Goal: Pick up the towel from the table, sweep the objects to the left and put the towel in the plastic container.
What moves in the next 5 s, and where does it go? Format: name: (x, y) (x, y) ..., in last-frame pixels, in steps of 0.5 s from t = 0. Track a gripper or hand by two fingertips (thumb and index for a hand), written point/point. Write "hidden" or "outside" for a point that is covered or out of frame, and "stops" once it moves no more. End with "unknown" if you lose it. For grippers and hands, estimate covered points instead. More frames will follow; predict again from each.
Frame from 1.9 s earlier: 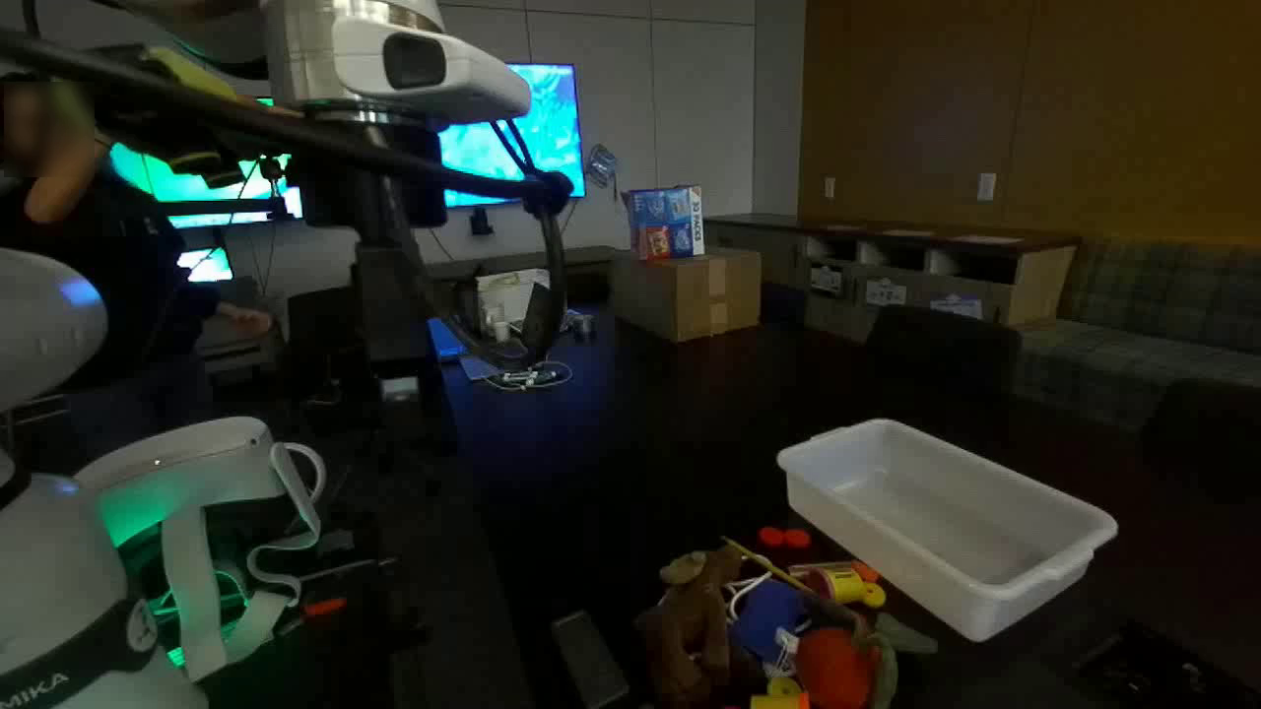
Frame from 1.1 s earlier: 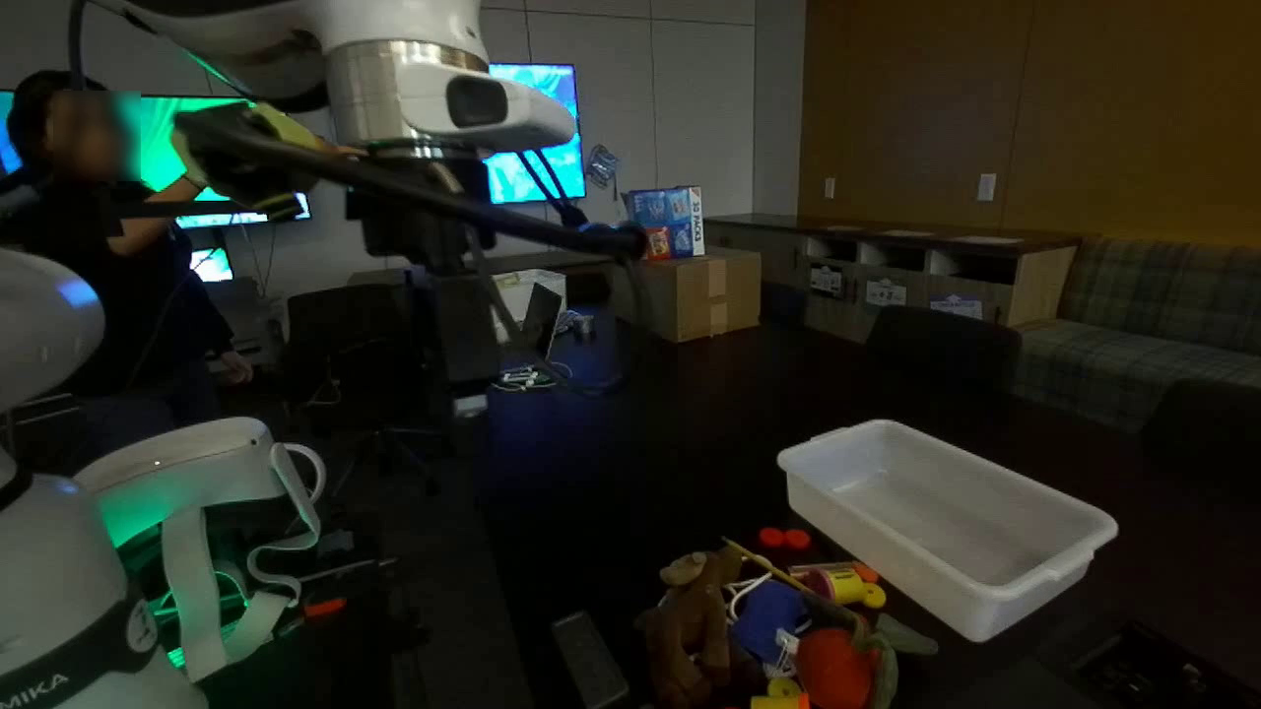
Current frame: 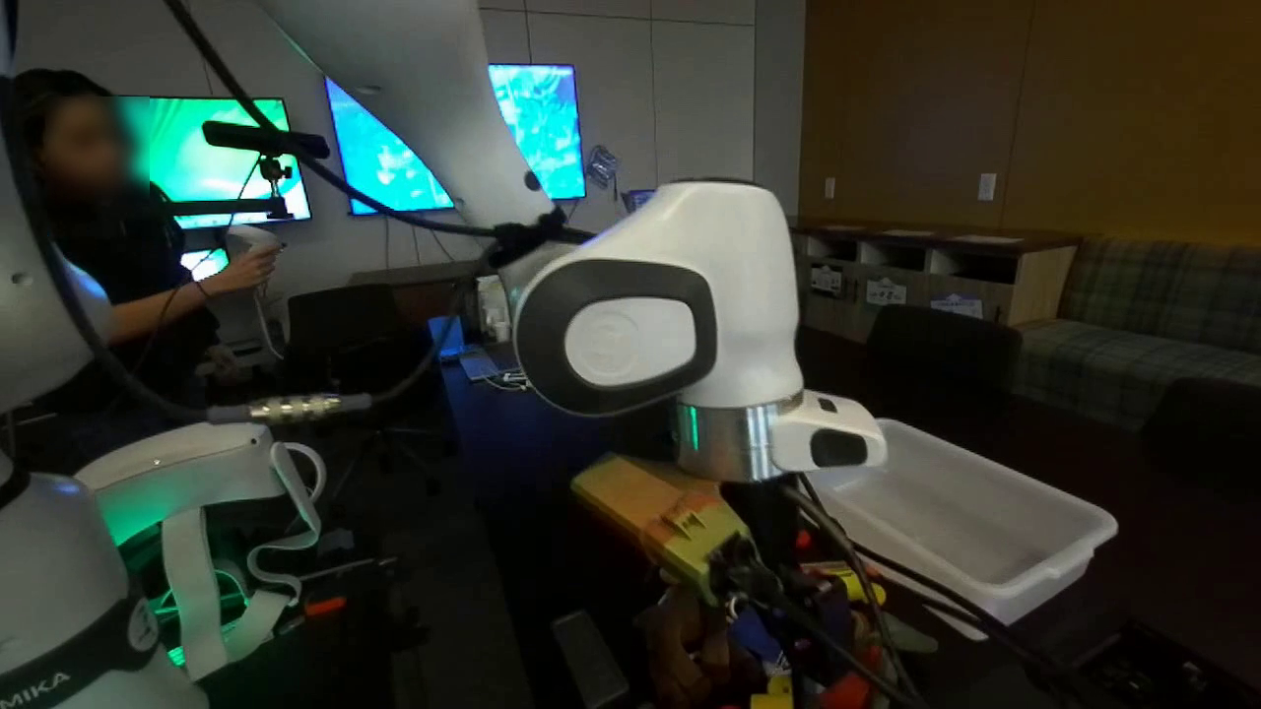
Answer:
hand on the left: (258, 248)/(280, 248) (245, 276)/(267, 280) (227, 299)/(248, 303) (227, 309)/(250, 314) (192, 254)/(216, 259) (155, 195)/(179, 199) (117, 141)/(140, 146) (106, 151)/(129, 152) (118, 184)/(141, 187) (162, 223)/(186, 226) (190, 243)/(212, 247)
gripper: (809, 704)/(720, 634) outside outside outside outside outside outside outside outside outside outside

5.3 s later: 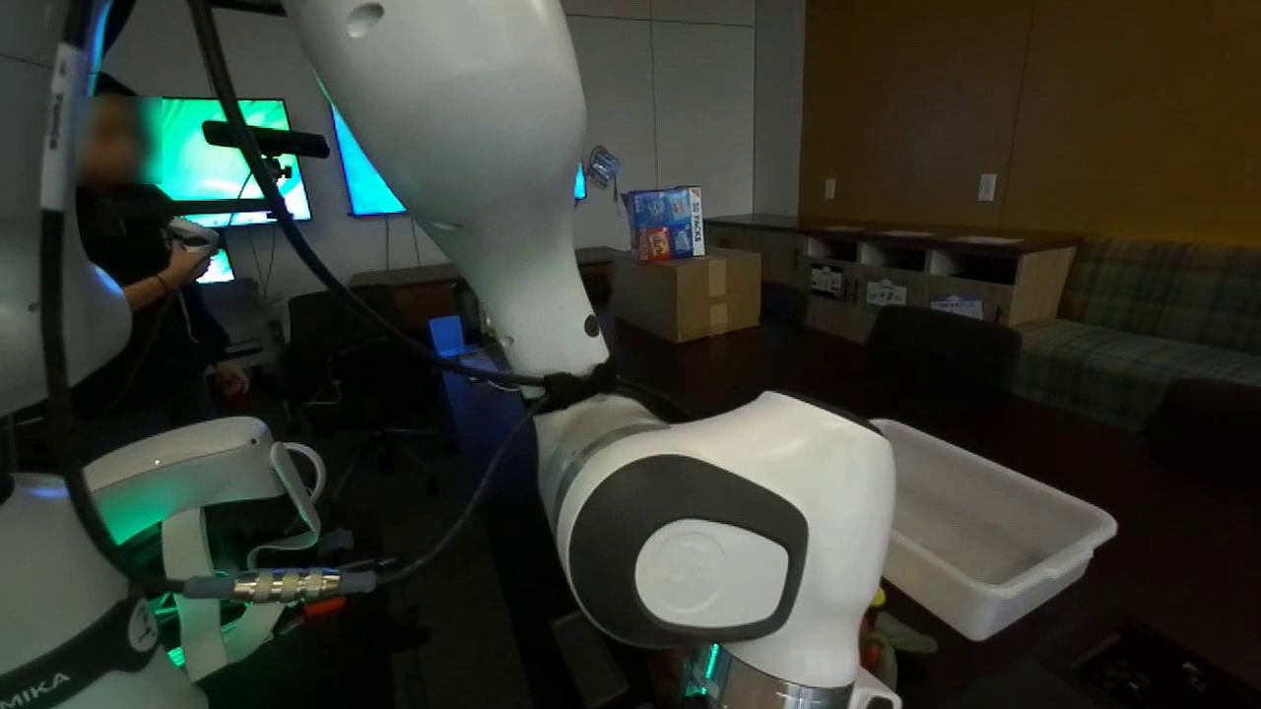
white towel: hidden hidden hidden (526, 703) (498, 675) (483, 627) (483, 581) (494, 543) (526, 538) (634, 565) hidden
dark grey block: (587, 658) (587, 658) hidden hidden hidden (574, 580) (577, 563) (583, 561) (583, 561) hidden hidden
dark grey block: hidden hidden hidden (618, 672) (601, 655) (591, 631) (589, 620) (589, 620) (589, 620) hidden hidden
hand on the left: (193, 244)/(213, 250) (215, 255)/(235, 259) (253, 259)/(271, 263) (287, 266)/(303, 269) (307, 260)/(324, 262) (316, 248)/(332, 250) (303, 211)/(319, 211) (253, 151)/(268, 147) (221, 122)/(239, 121) (236, 156)/(260, 162) (234, 217)/(258, 223)
gripper: outside outside outside (519, 706)/(501, 701) (521, 629)/(508, 622) (521, 574)/(510, 569) (516, 531)/(506, 528) (516, 490)/(505, 486) (555, 481)/(541, 474) (676, 488)/(656, 479) (864, 665)/(837, 650)

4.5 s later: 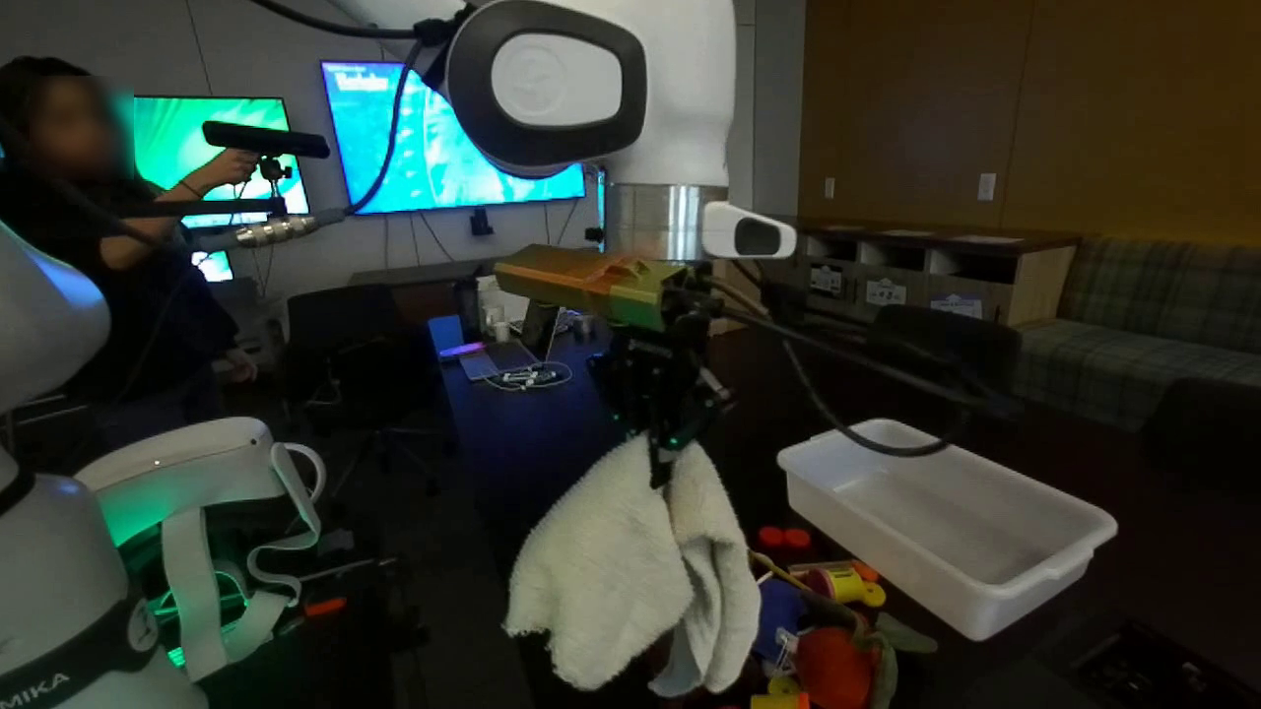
white towel: (634, 565) hidden hidden hidden hidden hidden (598, 668) (564, 614) (531, 560) (558, 540) (607, 533)
brown plush animal: (696, 620) (696, 620) (696, 620) hidden (696, 620) (698, 604) (698, 584) (693, 577) (689, 569) stops
blue plush shoe with white laces: (766, 616) hidden hidden hidden (766, 616) (765, 613) (761, 611) (751, 611) (741, 611) stops
hand on the left: (236, 152)/(260, 158) (234, 213)/(258, 219) (233, 274)/(256, 280) (244, 286)/(267, 292) (259, 279)/(281, 284) (287, 270)/(305, 273) (306, 256)/(324, 258) (303, 232)/(321, 232) (300, 207)/(318, 206) (272, 174)/(292, 173) (235, 137)/(256, 138)
gripper: (664, 484)/(645, 476) (857, 647)/(830, 632) outside outside outside outside (568, 628)/(558, 622) (543, 564)/(536, 558) (524, 516)/(518, 510) (530, 481)/(523, 473) (590, 477)/(581, 467)

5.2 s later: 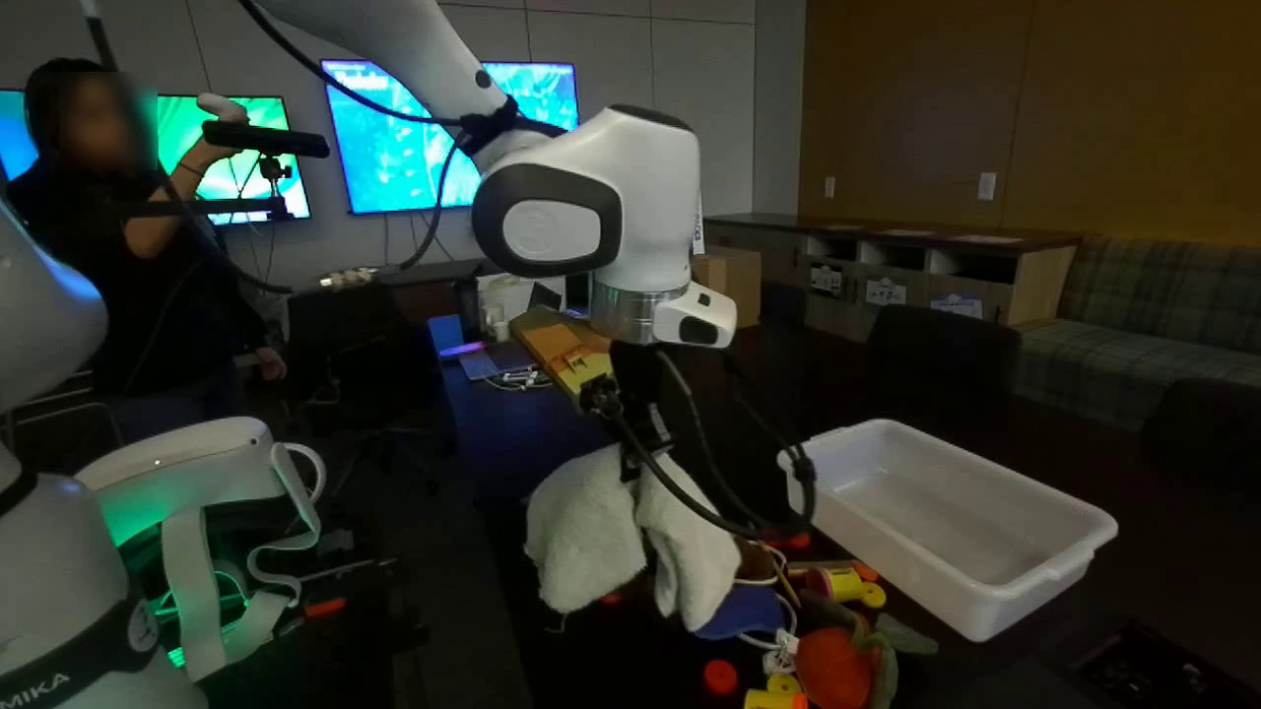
white towel: (627, 530) (848, 612) hidden hidden hidden hidden hidden (689, 640) (638, 581) (600, 532) (637, 519)
brown plush animal: (688, 567) (688, 567) (688, 567) (688, 567) (688, 567) (688, 567) (688, 562) (682, 544) (669, 514) (659, 490) (660, 488)
blue plush shoe with white laces: (739, 611) (739, 611) (739, 611) (739, 611) (739, 611) (739, 611) (742, 600) (728, 577) (693, 552) (666, 532) (674, 532)
orange plush fruit with green leaves: (839, 666) hidden hidden hidden hidden (839, 666) (830, 654) (816, 643) (805, 645) stops
yellow tub with orange lid: (776, 703) (776, 703) (776, 703) (776, 703) (776, 703) (776, 703) hidden (742, 618) (733, 610) (725, 603) (725, 603)
dark grey block: hidden (556, 512) (556, 512) (556, 512) (556, 512) (556, 512) (556, 512) (550, 505) (537, 489) (526, 477) (526, 477)
red plush strawberry: hidden hidden hidden hidden hidden hidden hidden hidden hidden (947, 679) (941, 652)
yellow pencil: (776, 565) (776, 565) hidden hidden hidden hidden hidden (765, 552) (749, 548) (737, 546) (738, 546)
hand on the left: (221, 122)/(242, 124) (274, 169)/(295, 174) (286, 210)/(307, 216) (277, 247)/(297, 253) (276, 272)/(296, 278) (300, 265)/(321, 268) (323, 267)/(341, 269) (335, 264)/(351, 265) (339, 242)/(355, 243) (336, 214)/(352, 214) (296, 163)/(314, 163)
hand on the right: (282, 362)/(274, 380) (268, 364)/(262, 382) (262, 366)/(256, 383) (259, 368)/(253, 385) (254, 371)/(248, 387) (250, 372)/(244, 388) outside outside outside outside outside
gripper: (635, 481)/(625, 470) (849, 524)/(830, 509) (978, 654)/(954, 638) outside outside outside (725, 707)/(713, 699) (653, 606)/(644, 600) (597, 537)/(590, 532) (580, 498)/(573, 493) (635, 467)/(628, 462)

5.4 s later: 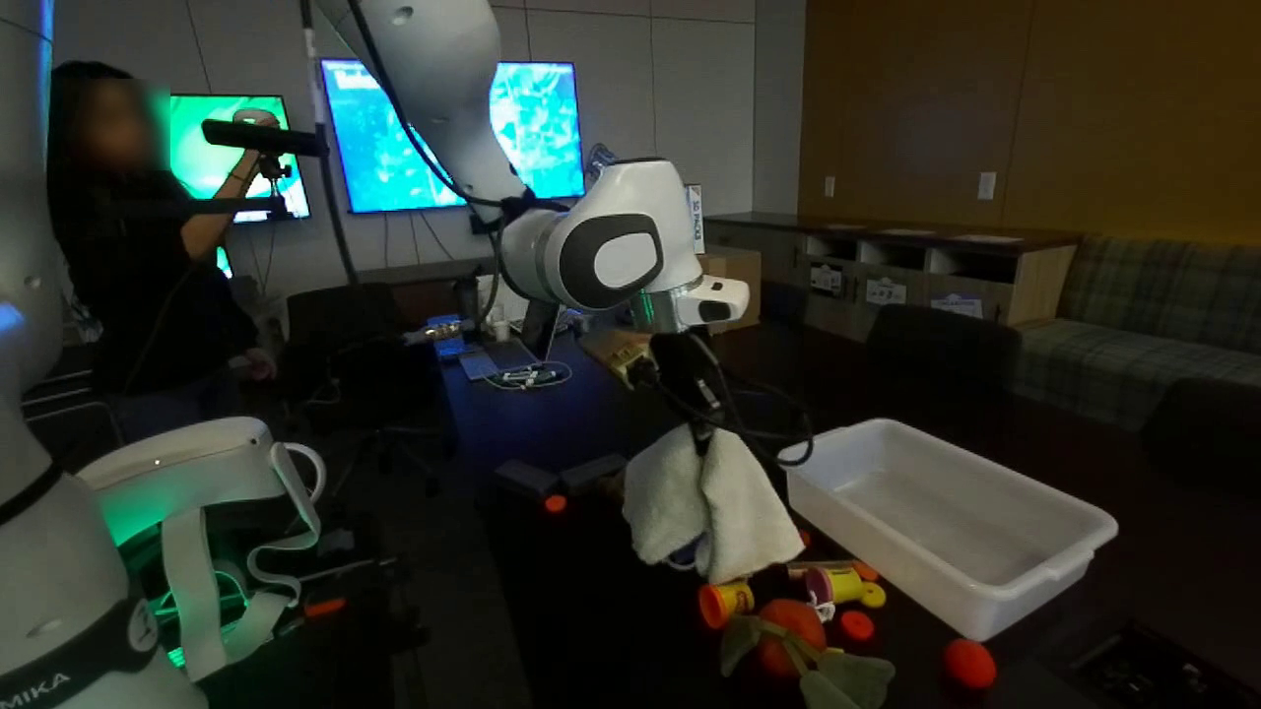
white towel: (709, 504) (886, 543) (989, 624) (941, 663) (893, 702) (862, 706) (834, 704) (806, 698) (776, 628) (675, 545) (628, 513)
brown plush animal: (660, 488) (660, 488) (660, 488) (660, 488) (660, 488) hidden hidden hidden (660, 488) (636, 448) (622, 431)
orange plush fruit with green leaves: (796, 646) (796, 646) (796, 646) (796, 646) (796, 646) (792, 639) (787, 632) (780, 620) (749, 551) (669, 489) (643, 471)
yellow pencil: (743, 549) (749, 551) (749, 551) (749, 551) (749, 551) hidden hidden hidden (753, 522) (723, 503) (695, 491)
hand on the left: (254, 132)/(274, 132) (291, 161)/(315, 169) (343, 213)/(365, 219) (309, 248)/(329, 254) (275, 283)/(294, 289) (286, 289)/(305, 294) (304, 290)/(324, 295) (323, 290)/(342, 294) (343, 276)/(361, 278) (352, 259)/(368, 259) (344, 233)/(360, 232)
gripper: (709, 451)/(701, 445) (872, 455)/(858, 447) (980, 532)/(962, 522) (999, 666)/(980, 654) outside outside outside outside (722, 612)/(710, 609) (630, 528)/(621, 526) (567, 487)/(559, 485)

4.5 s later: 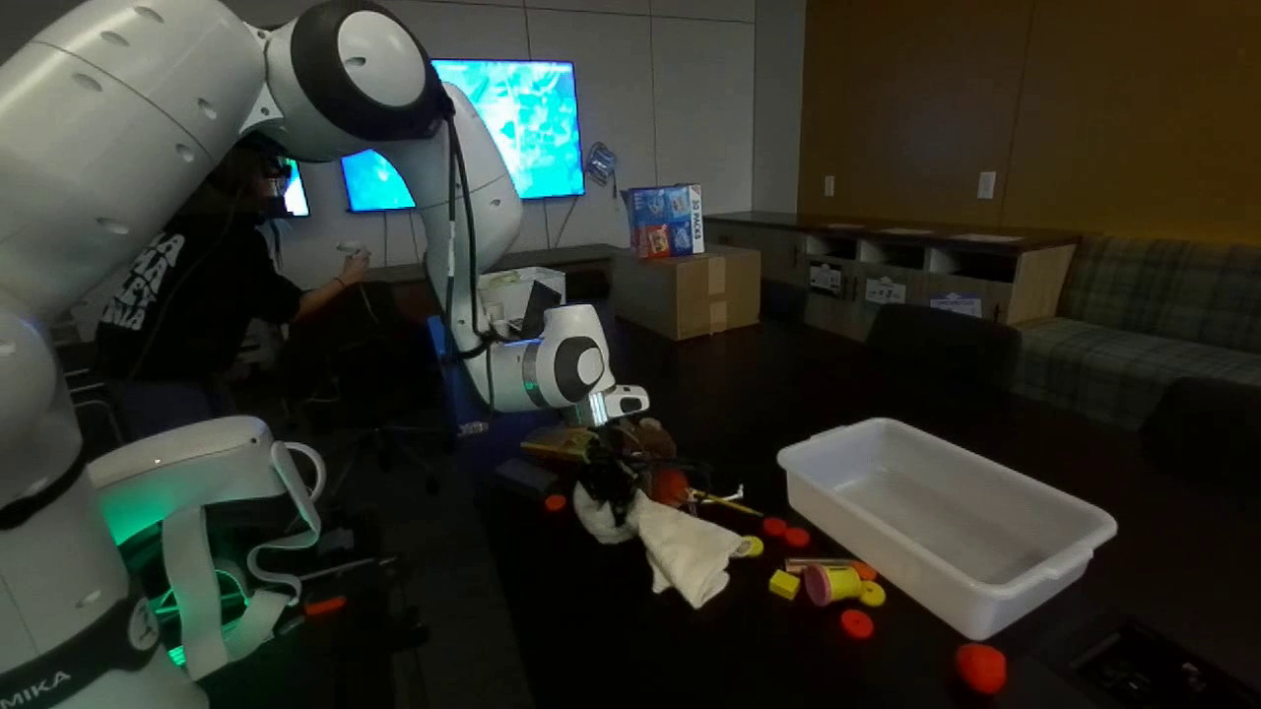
white towel: (668, 540) (625, 511) (607, 495) (643, 496) (758, 532) (923, 594) (1011, 661) (1000, 700) (978, 707) (980, 705) (993, 693)
brown plush animal: (634, 445) (621, 430) stops
orange plush fruit with green leaves: (664, 484) (641, 470) (635, 463) hidden hidden (642, 465) stops
red plush strawberry: (979, 668) (979, 670) (979, 672) (979, 672) hidden hidden hidden (979, 672) (979, 672) hidden (936, 638)
yellow pencil: (721, 502) (693, 490) (685, 486) hidden hidden (690, 486) stops
small orange cap: (556, 504) (535, 500) stops
hand on the left: (353, 258)/(368, 258) (343, 231)/(359, 230) (316, 189)/(332, 187) (277, 173)/(294, 171) (282, 185)/(301, 185) (325, 198)/(346, 203) (353, 236)/(375, 241) (363, 276)/(383, 280) (359, 312)/(379, 316) outside outside
gripper: (624, 524)/(615, 522) (566, 486)/(558, 484) (595, 463)/(588, 461) (636, 446)/(627, 443) (740, 453)/(728, 449) (918, 505)/(899, 500) (1023, 593)/(1001, 585) outside/(1082, 707) outside outside (1027, 685)/(1009, 672)

